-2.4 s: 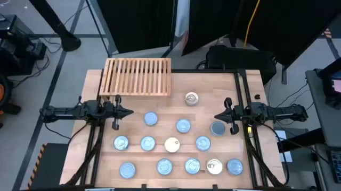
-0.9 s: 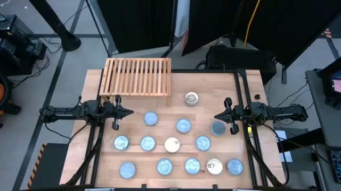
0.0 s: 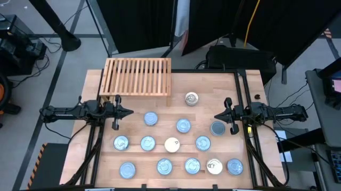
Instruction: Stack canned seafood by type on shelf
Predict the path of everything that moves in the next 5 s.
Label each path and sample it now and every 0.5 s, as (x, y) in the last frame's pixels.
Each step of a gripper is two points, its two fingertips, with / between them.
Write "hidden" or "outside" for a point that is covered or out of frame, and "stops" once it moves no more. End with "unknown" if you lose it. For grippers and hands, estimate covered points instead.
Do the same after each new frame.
robot's left gripper: (134, 112)/(134, 112) (134, 112)/(134, 112) (134, 112)/(134, 112) (134, 112)/(134, 112) (134, 112)/(134, 112) (134, 112)/(134, 112) (134, 112)/(134, 112) (133, 110)/(133, 110) (127, 104)/(127, 104) (131, 99)/(131, 99) (144, 99)/(144, 99)
robot's right gripper: (214, 117)/(214, 117) (214, 117)/(214, 117) (214, 117)/(214, 117) (214, 117)/(214, 117) (214, 117)/(214, 117) (214, 117)/(214, 117) (214, 117)/(214, 117) (212, 116)/(212, 116) (216, 106)/(216, 106) (213, 99)/(213, 99) (205, 94)/(205, 94)

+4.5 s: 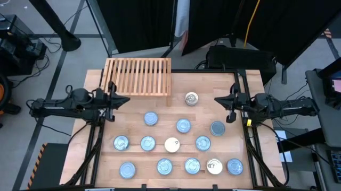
gold pull-tab can with blue-white label: (191, 99) (191, 99) (192, 99) (194, 99) (196, 100) (198, 99) (200, 96) (200, 97) hidden hidden hidden
robot's left gripper: (131, 99)/(131, 99) (144, 99)/(144, 99) (148, 98)/(148, 98) (146, 89)/(146, 89) (150, 93)/(150, 94) (151, 92)/(151, 93) stops
robot's right gripper: (213, 99)/(213, 99) (205, 94)/(205, 94) (198, 96)/(198, 96) (197, 100)/(197, 100) (197, 99)/(197, 99) (202, 104)/(202, 104) (202, 96)/(203, 94) (197, 98)/(196, 90) (200, 103)/(195, 95) (199, 102)/(194, 93) (200, 103)/(196, 96)

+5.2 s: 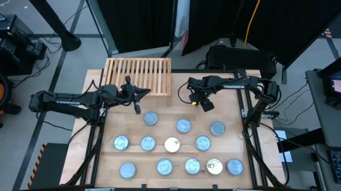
gold pull-tab can with blue-white label: hidden (198, 109) (184, 111) (174, 101) (164, 90) (156, 82) (154, 83) (150, 83) (140, 81) (129, 79) (121, 77)
robot's left gripper: (151, 90)/(151, 90) (152, 94)/(152, 96) (156, 112)/(156, 120) (150, 94)/(158, 105) (140, 82)/(144, 92) (147, 81)/(149, 94) (150, 77)/(154, 90) (149, 80)/(151, 88) (130, 73)/(133, 80) (117, 69)/(121, 75) (118, 75)/(122, 79)
robot's right gripper: (200, 103)/(198, 98) (197, 111)/(196, 105) (184, 112)/(182, 107) (170, 102)/(167, 98) (162, 90)/(160, 84) (159, 84)/(157, 77) (156, 85)/(155, 78) (156, 85)/(155, 77) (162, 84)/(161, 72) (173, 109)/(170, 98) (173, 117)/(169, 105)

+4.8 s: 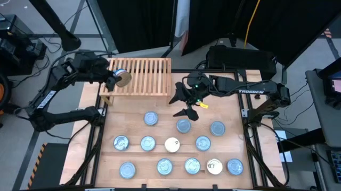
gold pull-tab can with blue-white label: (122, 77) (120, 75) (120, 73) (127, 65) (126, 64) (121, 69) (115, 75) (113, 77) (113, 78) (115, 78) (116, 78)
robot's left gripper: (117, 75)/(121, 79) (115, 71)/(119, 74) (116, 70)/(120, 72) (122, 63)/(125, 64) (123, 65)/(124, 64) (116, 70)/(118, 68) (109, 77)/(112, 74) (103, 76)/(110, 73) (102, 75)/(110, 75) (106, 80)/(110, 80) (109, 79)/(110, 80)
robot's right gripper: (173, 116)/(169, 104) (175, 118)/(171, 107) (177, 121)/(173, 110) (177, 121)/(173, 110) (175, 119)/(170, 108) stops

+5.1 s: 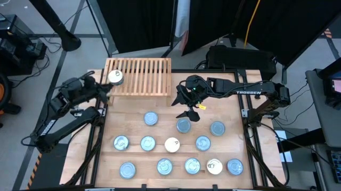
robot's left gripper: (113, 85)/(114, 86) (115, 89)/(116, 89) (113, 83)/(114, 84) (112, 83)/(114, 83) (111, 77)/(112, 79) (132, 82)/(132, 84) (139, 116)/(138, 118) (141, 130)/(140, 132) (144, 140)/(144, 142) (151, 145)/(151, 146) (154, 143)/(154, 144)
robot's right gripper: (176, 117)/(171, 106) (176, 117)/(171, 106) (176, 115)/(172, 104) (177, 118)/(173, 107) (181, 128)/(179, 117) (189, 133)/(187, 122) (200, 129)/(200, 118) (208, 133)/(213, 124) (185, 139)/(186, 128) (176, 149)/(177, 142) (182, 146)/(182, 145)

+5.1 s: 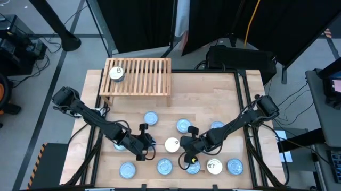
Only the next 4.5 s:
robot's left gripper: (155, 142)/(155, 144) (160, 143)/(160, 145) (161, 144)/(161, 145) (161, 144)/(161, 146) (163, 147)/(163, 149) (170, 140)/(166, 149) (172, 141)/(167, 148) (173, 136)/(169, 148) stops
robot's right gripper: (182, 146)/(182, 145) (178, 145)/(178, 145) (178, 145)/(178, 145) (180, 145)/(180, 145) (185, 143)/(185, 143) (183, 144)/(183, 144) (179, 140)/(179, 140) (178, 137)/(178, 137) (190, 137)/(190, 137) (192, 139)/(192, 139)

